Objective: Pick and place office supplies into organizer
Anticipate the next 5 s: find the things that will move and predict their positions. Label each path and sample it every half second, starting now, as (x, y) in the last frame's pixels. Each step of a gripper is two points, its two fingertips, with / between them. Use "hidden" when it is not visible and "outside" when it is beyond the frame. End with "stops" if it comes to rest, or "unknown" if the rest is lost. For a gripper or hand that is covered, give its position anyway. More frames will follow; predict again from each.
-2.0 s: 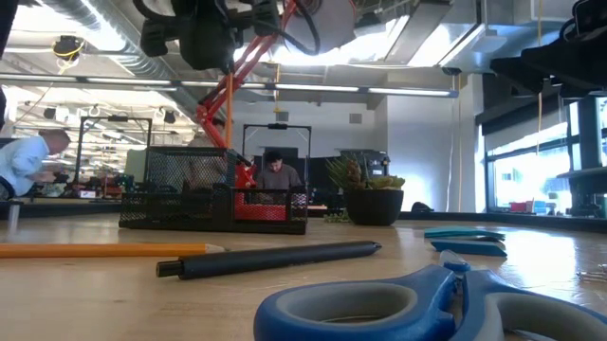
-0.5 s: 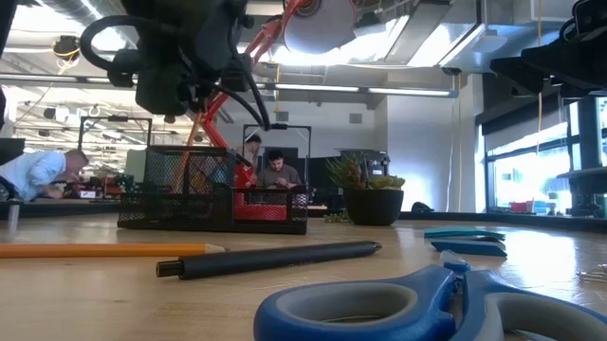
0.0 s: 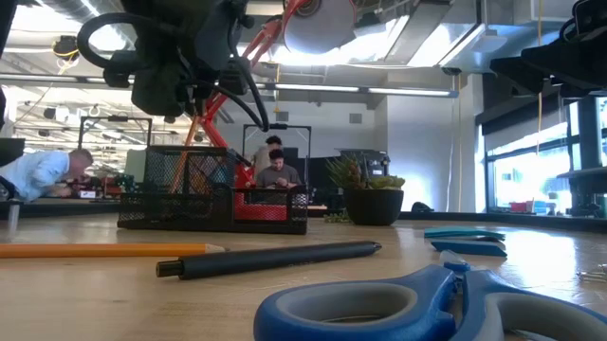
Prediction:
yellow pencil: (185, 152) (198, 158) (216, 164) stops
robot's left gripper: (200, 115)/(193, 114) (212, 104)/(201, 103) (201, 86)/(190, 92) (173, 61)/(169, 62) (132, 72)/(124, 67) (18, 131)/outside outside outside outside outside outside
robot's right gripper: (527, 40)/(496, 52) (527, 40)/(496, 52) (527, 40)/(496, 52) (527, 39)/(496, 50) (527, 38)/(496, 51) (527, 37)/(496, 50) (528, 29)/(496, 46) (529, 13)/(497, 33) (530, 2)/(498, 24) outside/(500, 17) outside/(500, 17)

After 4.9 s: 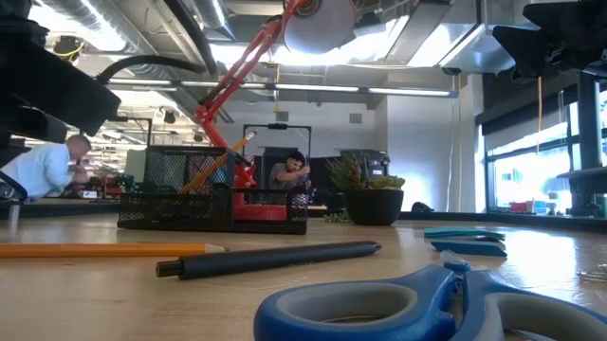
yellow pencil: (95, 250) (95, 250) (95, 250) (95, 250) (95, 250) (95, 250) (95, 250) (97, 249) (122, 231) (167, 187) (243, 147)
robot's left gripper: outside outside outside outside outside outside outside outside outside (34, 189)/(32, 190) (147, 158)/(146, 159)
robot's right gripper: outside/(500, 17) outside/(499, 18) outside/(499, 20) outside/(499, 20) (530, 0)/(499, 23) (529, 7)/(498, 28) stops

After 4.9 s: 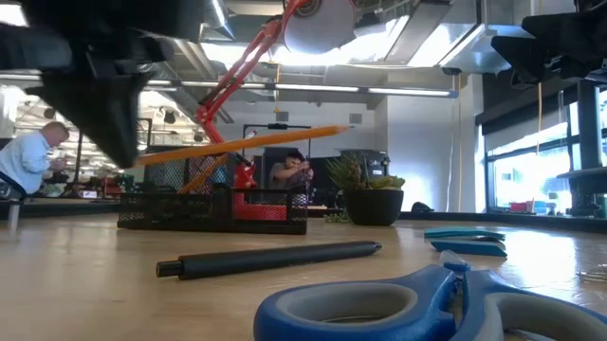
yellow pencil: (239, 145) (254, 152) (266, 92) (253, 72) (226, 80) (209, 94) (207, 99) (205, 105) (202, 117) (201, 134) (199, 148)
robot's left gripper: (132, 163)/(130, 163) (175, 136)/(174, 137) (207, 71)/(206, 72) (214, 49)/(212, 50) (209, 42)/(208, 43) (210, 48)/(209, 48) (216, 54)/(214, 54) (220, 57)/(219, 57) (226, 76)/(225, 76) (231, 92)/(230, 91) (236, 103)/(234, 102)
robot's right gripper: (529, 7)/(498, 28) (529, 10)/(497, 31) (528, 11)/(498, 31) (528, 14)/(497, 33) (528, 24)/(497, 41) (528, 23)/(497, 40) (528, 24)/(497, 40) (528, 24)/(497, 40) (527, 26)/(497, 42) (527, 35)/(496, 50) (527, 35)/(496, 50)

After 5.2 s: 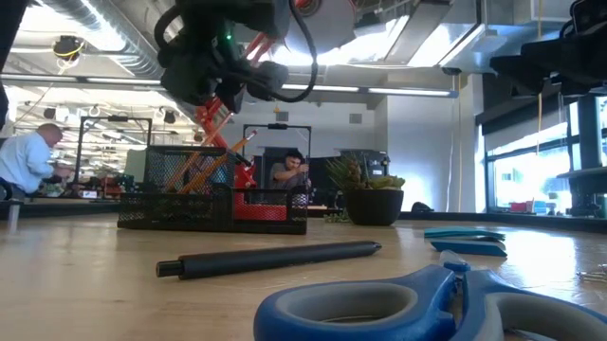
yellow pencil: (200, 152) (201, 154) (204, 159) (211, 163) (213, 162) (213, 162) (213, 162) (213, 162) (213, 162) (213, 162) hidden
robot's left gripper: (235, 112)/(234, 111) (239, 115)/(235, 114) (241, 114)/(233, 112) (245, 97)/(235, 98) (241, 49)/(236, 57) (283, 32)/(281, 24) (277, 97)/(278, 73) (273, 130)/(284, 96) (221, 163)/(229, 146) (232, 211)/(247, 203) (206, 230)/(219, 225)

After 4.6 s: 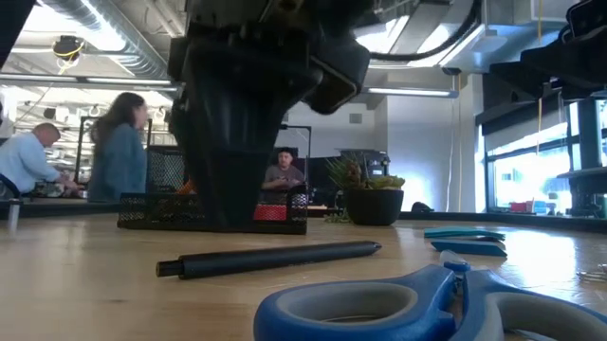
black pen: (269, 259) (269, 259) (267, 257) (257, 253) (257, 253) (257, 253) (257, 253) (260, 252) (265, 231) (273, 179) (281, 128)
robot's left gripper: (219, 226)/(232, 222) (205, 230)/(219, 225) (186, 269)/(199, 272) (118, 266)/(118, 271) (137, 269)/(136, 275) (179, 271)/(181, 279) (187, 272)/(189, 278) (189, 273)/(189, 277) (189, 264)/(187, 266) (239, 174)/(239, 174) (217, 121)/(213, 124)

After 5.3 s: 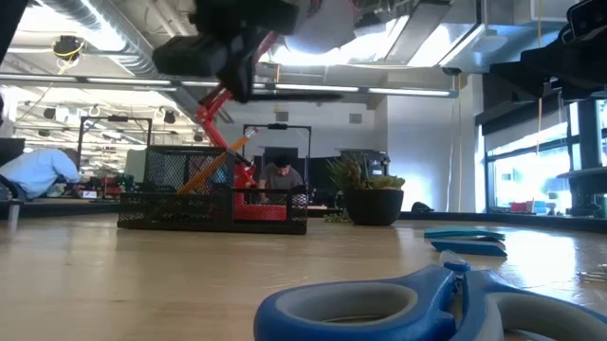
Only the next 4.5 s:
black pen: (285, 97) (259, 104) (233, 110) (207, 117) (204, 140) (187, 153) (170, 160) stops
robot's left gripper: (246, 97)/(243, 101) (253, 53)/(249, 57) (209, 75)/(203, 78) (201, 90)/(195, 92) (203, 110)/(197, 112) (200, 116)/(190, 119) (208, 109)/(197, 113) (238, 73)/(231, 80) (278, 65)/(277, 68) (347, 62)/(351, 57)

